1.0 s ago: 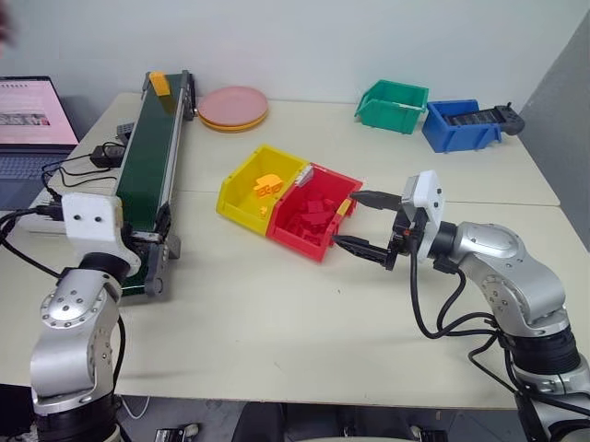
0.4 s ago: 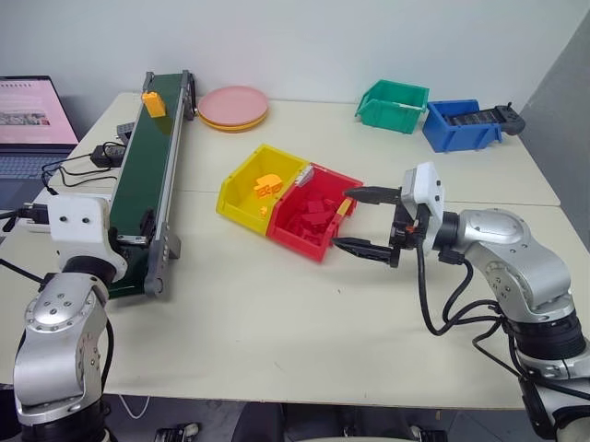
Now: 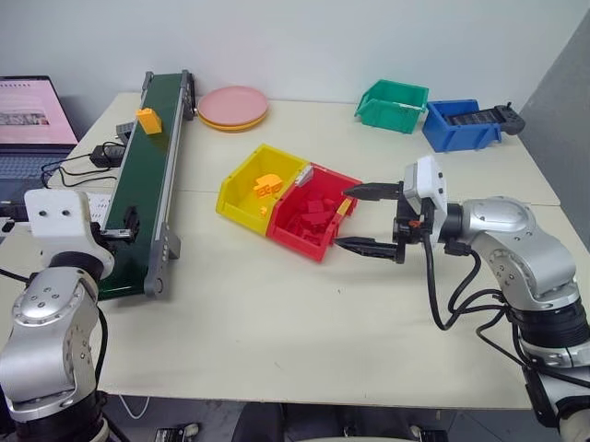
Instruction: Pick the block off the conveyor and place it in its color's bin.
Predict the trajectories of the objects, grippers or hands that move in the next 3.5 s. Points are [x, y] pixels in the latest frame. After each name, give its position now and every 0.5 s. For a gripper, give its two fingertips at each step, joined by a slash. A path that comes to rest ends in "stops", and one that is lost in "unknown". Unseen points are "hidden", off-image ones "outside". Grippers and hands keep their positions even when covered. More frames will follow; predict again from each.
yellow-orange toy block: [148, 121] [142, 145] [134, 173] [127, 209] [130, 228] [149, 205] [235, 168] [260, 167]
left gripper: [79, 208]/[132, 208] [81, 208]/[134, 209] [96, 203]/[147, 205] [107, 213]/[149, 215] [116, 224]/[146, 224] [136, 201]/[165, 201] [223, 163]/[251, 170] [249, 161]/[274, 168]
right gripper: [342, 192]/[334, 241] [343, 193]/[334, 242] [343, 200]/[336, 250] [335, 206]/[337, 262] [336, 199]/[338, 255] [342, 185]/[340, 240] [370, 174]/[359, 228] [378, 179]/[363, 233]

